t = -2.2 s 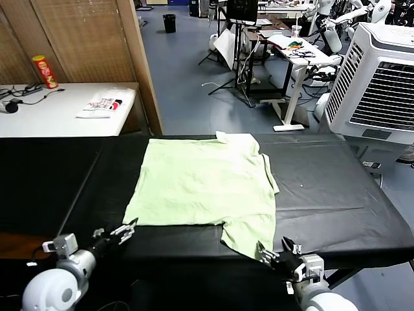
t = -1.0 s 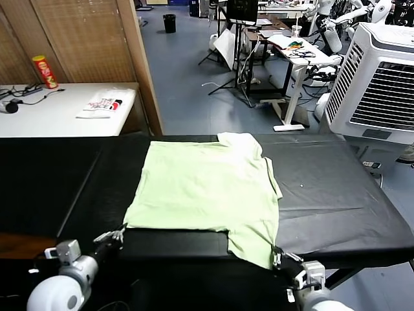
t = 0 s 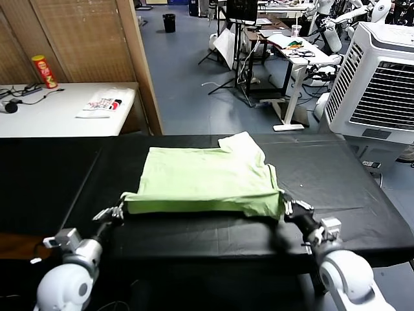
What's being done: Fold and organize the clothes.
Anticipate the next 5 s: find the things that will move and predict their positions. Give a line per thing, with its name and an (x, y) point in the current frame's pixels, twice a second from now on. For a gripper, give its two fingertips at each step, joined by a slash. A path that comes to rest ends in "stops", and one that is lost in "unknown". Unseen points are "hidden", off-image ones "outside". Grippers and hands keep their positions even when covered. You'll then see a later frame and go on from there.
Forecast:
light green shirt: (208, 178) (209, 177) (209, 176) (209, 176) (209, 178) (208, 188) (209, 200) (209, 205) stops
robot's left gripper: (124, 198)/(126, 198) (130, 190)/(132, 190) (117, 195)/(137, 192) (121, 206)/(143, 203) (132, 207)/(136, 206) (125, 218)/(127, 218) (121, 241)/(124, 241) (107, 240)/(133, 242) (113, 183)/(136, 180) (130, 169)/(149, 165) (134, 172)/(152, 169)
robot's right gripper: (279, 183)/(277, 184) (277, 178)/(271, 180) (284, 191)/(262, 197) (278, 200)/(264, 205) (275, 204)/(274, 204) (281, 220)/(279, 221) (285, 240)/(279, 242) (298, 214)/(272, 222) (290, 158)/(267, 162) (266, 149)/(247, 153) (259, 153)/(244, 155)

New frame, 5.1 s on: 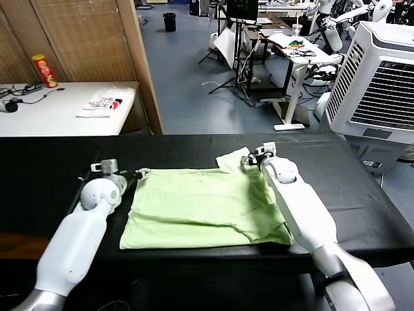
light green shirt: (208, 205) (208, 204) (207, 204) (207, 208) (208, 213) (208, 218) stops
robot's left gripper: (136, 172)/(152, 170) (145, 168)/(146, 168) (137, 165)/(139, 165) (131, 180)/(133, 180) (125, 202)/(127, 202) (126, 213)/(128, 213) (117, 213)/(135, 215) (120, 202)/(142, 200) (128, 204)/(138, 203) (130, 199)/(132, 199) (113, 199)/(134, 198)
robot's right gripper: (257, 154)/(246, 156) (255, 148)/(253, 148) (269, 154)/(268, 154) (274, 180)/(272, 180) (276, 204)/(274, 204) (276, 210)/(274, 210) (293, 189)/(270, 194) (277, 178)/(256, 183) (264, 182)/(257, 183) (266, 184)/(259, 185) (281, 183)/(258, 187)

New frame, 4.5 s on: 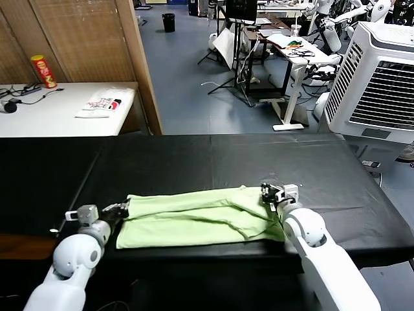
light green shirt: (206, 218) (206, 218) (206, 218) (200, 217) (190, 215) (157, 212) (171, 209) (179, 208) (186, 209) stops
robot's left gripper: (130, 199)/(132, 199) (113, 199)/(134, 198) (116, 216)/(138, 213) (131, 223)/(139, 221) (115, 212)/(118, 212) (73, 197)/(76, 198) (140, 195)/(142, 195) (180, 195)/(182, 195) (192, 197)/(194, 197) (192, 198)/(211, 194) (140, 200)/(163, 196)
robot's right gripper: (266, 184)/(259, 185) (281, 183)/(258, 187) (277, 186)/(254, 191) (273, 186)/(251, 192) (274, 185)/(251, 191) (273, 190)/(250, 196) (278, 196)/(255, 201) (278, 199)/(254, 205) (274, 199)/(251, 205) (250, 193)/(228, 201) (226, 196)/(206, 208)

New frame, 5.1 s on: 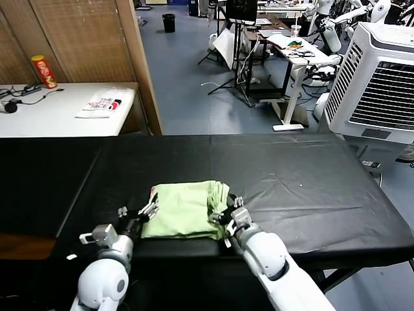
light green shirt: (186, 211) (187, 211) (186, 210) (183, 208) (152, 205) (96, 194) (98, 188) (148, 204) (160, 209) (160, 209) (173, 202)
robot's left gripper: (136, 200)/(159, 196) (136, 210)/(154, 200) (142, 218)/(157, 206) (152, 210)/(153, 209) (117, 197)/(119, 197) (56, 176)/(59, 176) (82, 169)/(85, 169) (171, 185)/(176, 186) (169, 187)/(195, 193) (152, 193)/(178, 196) (146, 196)/(173, 198)
robot's right gripper: (227, 194)/(207, 206) (230, 184)/(207, 192) (230, 183)/(207, 191) (232, 184)/(210, 192) (249, 184)/(226, 191) (250, 186)/(227, 193) (254, 189)/(231, 195) (262, 193)/(239, 199) (236, 199)/(214, 204) (209, 196)/(197, 199) (203, 193)/(200, 193)

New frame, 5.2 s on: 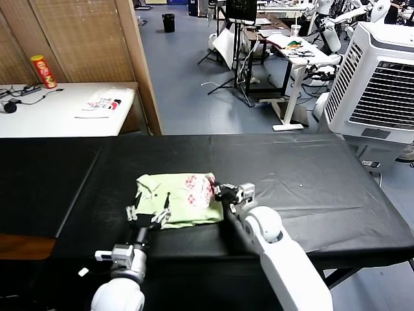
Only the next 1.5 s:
robot's left gripper: (144, 197)/(170, 199) (139, 203)/(165, 204) (115, 233)/(143, 232) (97, 262)/(128, 262)
robot's right gripper: (209, 184)/(208, 184) (242, 175)/(226, 181) (277, 203)/(251, 212) (293, 245)/(264, 252)

